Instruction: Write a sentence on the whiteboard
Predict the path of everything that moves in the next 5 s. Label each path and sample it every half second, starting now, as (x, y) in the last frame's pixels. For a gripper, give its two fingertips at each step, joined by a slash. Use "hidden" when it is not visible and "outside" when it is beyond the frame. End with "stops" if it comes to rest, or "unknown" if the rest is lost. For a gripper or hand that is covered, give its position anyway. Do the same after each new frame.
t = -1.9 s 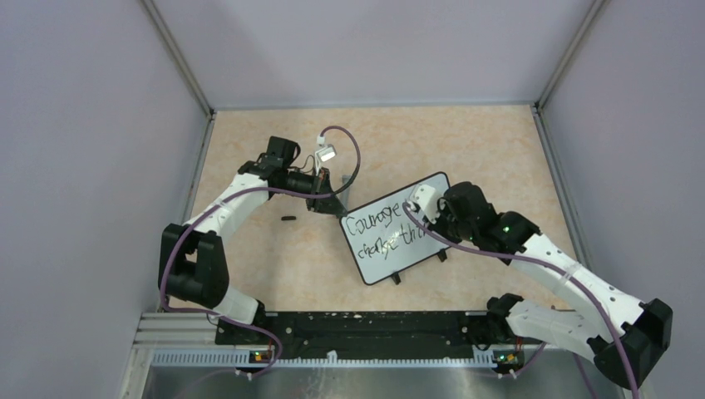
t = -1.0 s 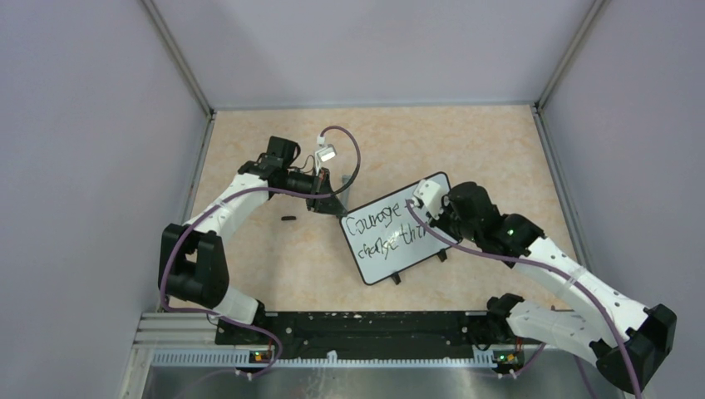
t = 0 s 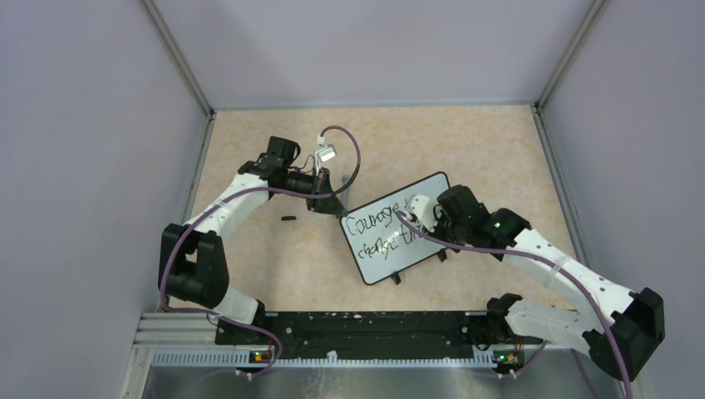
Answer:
white marker pen: (437, 231) (440, 230) (445, 225) (450, 219) (453, 216) (454, 214) (453, 213) (452, 213) (452, 216) stops
robot's right gripper: (442, 237)/(443, 235) (439, 231)/(441, 228) (450, 229)/(451, 227) (455, 226)/(456, 223) (452, 220)/(454, 218) (454, 215)/(455, 213) (453, 214)/(454, 212) (449, 216)/(450, 214) (450, 221)/(452, 218) (455, 223)/(456, 221) (453, 231)/(454, 229)

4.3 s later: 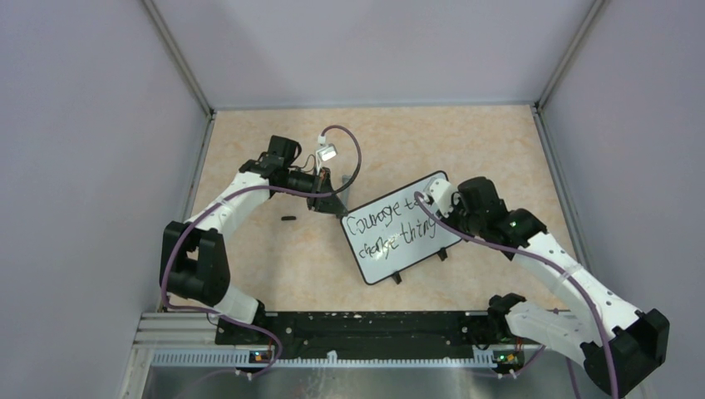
white marker pen: (452, 219) (451, 221) (451, 223) (453, 224) (453, 222) (451, 220) (455, 216) (444, 212) (430, 206) (423, 200) (420, 198)
robot's left gripper: (348, 213)/(348, 213) (348, 213)/(348, 213) (348, 213)/(348, 213) (348, 213)/(348, 213) (348, 213)/(348, 213) (348, 213)/(348, 213) (347, 212)/(349, 215) (306, 168)/(314, 176) (279, 195)/(286, 208) (281, 208)/(283, 221) (285, 213)/(286, 223)
robot's right gripper: (454, 223)/(456, 221) (454, 229)/(456, 227) (450, 230)/(452, 228) (450, 231)/(451, 229) (458, 226)/(459, 224) (457, 223)/(459, 221) (452, 220)/(453, 217) (432, 209)/(433, 207) (415, 207)/(417, 205) (414, 197)/(416, 195) (412, 197)/(413, 195)

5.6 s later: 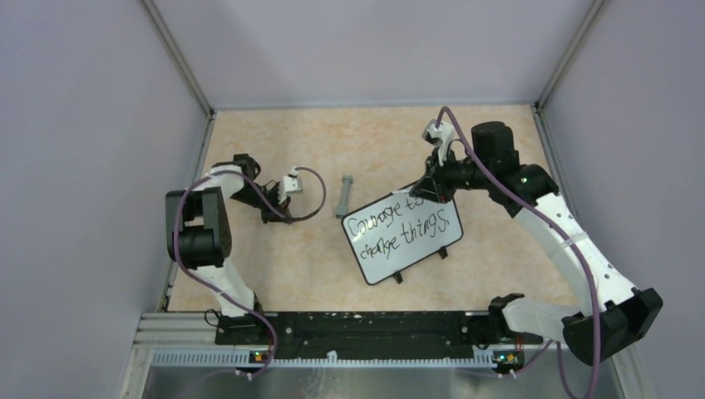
white marker pen: (411, 191) (398, 179) (390, 185) (390, 192) (390, 196) (389, 197) (391, 200) stops
black marker cap: (289, 218) (319, 192) (342, 190) (355, 201) (360, 202) (363, 205) (362, 205) (362, 206) (361, 209) stops
robot's left gripper: (292, 221)/(292, 221) (299, 170)/(299, 170) (340, 193)/(340, 193) (352, 203)/(352, 203) (354, 202)/(354, 202) (358, 207)/(358, 207) (357, 207)/(357, 207) (357, 208)/(357, 208) stops
robot's right gripper: (411, 191)/(412, 189) (402, 171)/(403, 169) (393, 187)/(394, 186) (392, 190)/(393, 189) (392, 197)/(393, 195) (392, 198)/(393, 197) (391, 201)/(392, 200) stops

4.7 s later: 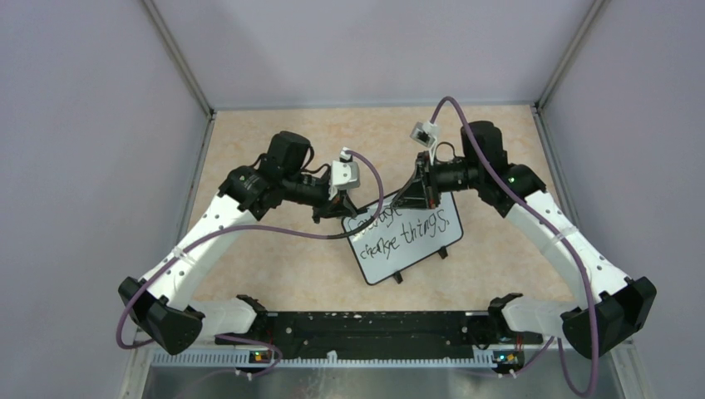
black marker cap: (361, 212) (362, 212) (363, 212) (367, 210) (370, 209) (371, 204) (371, 198) (370, 191) (371, 193) (372, 200) (364, 206)
robot's left gripper: (357, 213)/(357, 213) (357, 214)/(357, 214) (360, 216)/(360, 216) (364, 213)/(364, 213) (369, 209)/(369, 209) (372, 207)/(372, 207) (380, 179)/(382, 195) (368, 180)/(371, 199) (374, 196)/(374, 198) (375, 203)/(375, 203) (374, 210)/(374, 210)
robot's right gripper: (391, 204)/(391, 202) (389, 207)/(390, 206) (388, 206)/(388, 205) (387, 207)/(387, 206) (385, 205)/(385, 204) (387, 203)/(388, 202) (388, 190)/(388, 189) (388, 188)/(388, 187) (387, 190)/(387, 189) (386, 196)/(387, 195) (386, 201)/(386, 200)

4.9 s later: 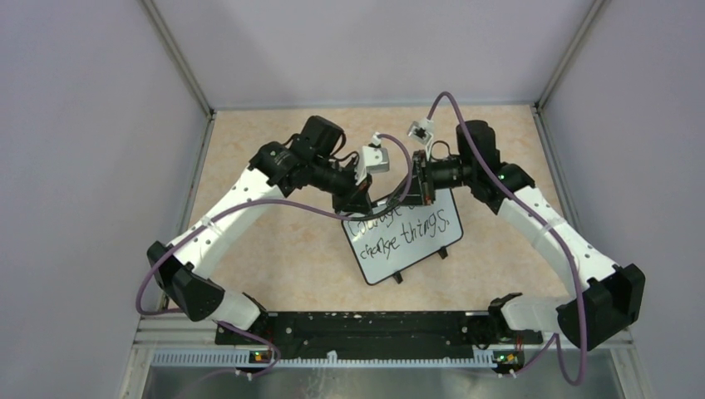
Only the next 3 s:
white marker pen: (384, 205) (350, 177) (316, 168) (285, 218) (287, 226) (302, 231) (303, 231)
black marker cap: (368, 209) (335, 187) (303, 181) (275, 226) (276, 235) (291, 244) (292, 245)
robot's left gripper: (374, 211)/(374, 211) (359, 187)/(359, 187) (297, 183)/(297, 183) (283, 226)/(283, 226) (281, 234)/(283, 235) (280, 233)/(287, 239) (274, 157)/(294, 170)
robot's right gripper: (385, 203)/(386, 201) (397, 176)/(403, 165) (424, 161)/(436, 151) (435, 183)/(450, 175) (437, 188)/(453, 179) (437, 189)/(453, 180) (462, 163)/(481, 155)

